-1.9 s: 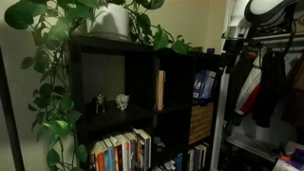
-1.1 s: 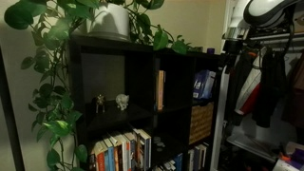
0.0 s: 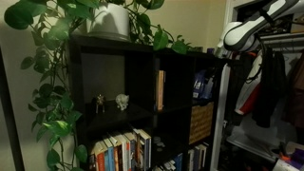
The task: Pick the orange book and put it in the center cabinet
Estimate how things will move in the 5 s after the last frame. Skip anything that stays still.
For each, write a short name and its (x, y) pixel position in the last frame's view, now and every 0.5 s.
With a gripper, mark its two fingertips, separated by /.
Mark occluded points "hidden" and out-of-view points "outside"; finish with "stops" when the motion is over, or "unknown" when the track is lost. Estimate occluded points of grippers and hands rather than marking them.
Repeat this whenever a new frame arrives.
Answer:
black robot gripper: (199, 81)/(208, 84) (197, 80)/(205, 84) (195, 81)/(203, 84) (194, 81)/(202, 84) (194, 81)/(201, 84) (193, 82)/(200, 85) (192, 83)/(199, 85) (191, 84)/(198, 86) (190, 84)/(196, 86) (192, 85)/(194, 86) (194, 86)/(196, 86)

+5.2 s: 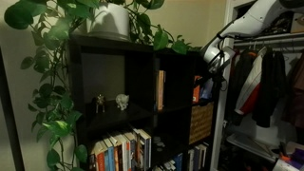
orange book: (193, 88) (200, 89) (201, 90) (202, 90) (205, 91) (208, 92) (201, 90) (195, 87) (187, 87) (180, 86) (173, 85)
black robot gripper: (195, 86)/(197, 86) (202, 87)/(204, 87) (204, 88)/(206, 88) (205, 89)/(207, 88) (209, 90)/(211, 89) (212, 90)/(214, 89) (205, 88)/(207, 87) (199, 86)/(201, 85) (191, 85)/(193, 85) (183, 85)/(185, 85) (175, 85)/(177, 85)

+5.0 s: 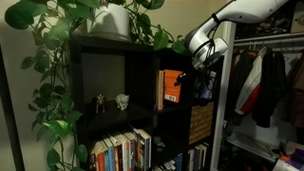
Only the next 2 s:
orange book: (173, 85) (170, 90) stops
black robot gripper: (175, 85)/(177, 85) (171, 89)/(173, 89) (170, 89)/(173, 89) (174, 90)/(180, 91) (179, 92)/(186, 94)

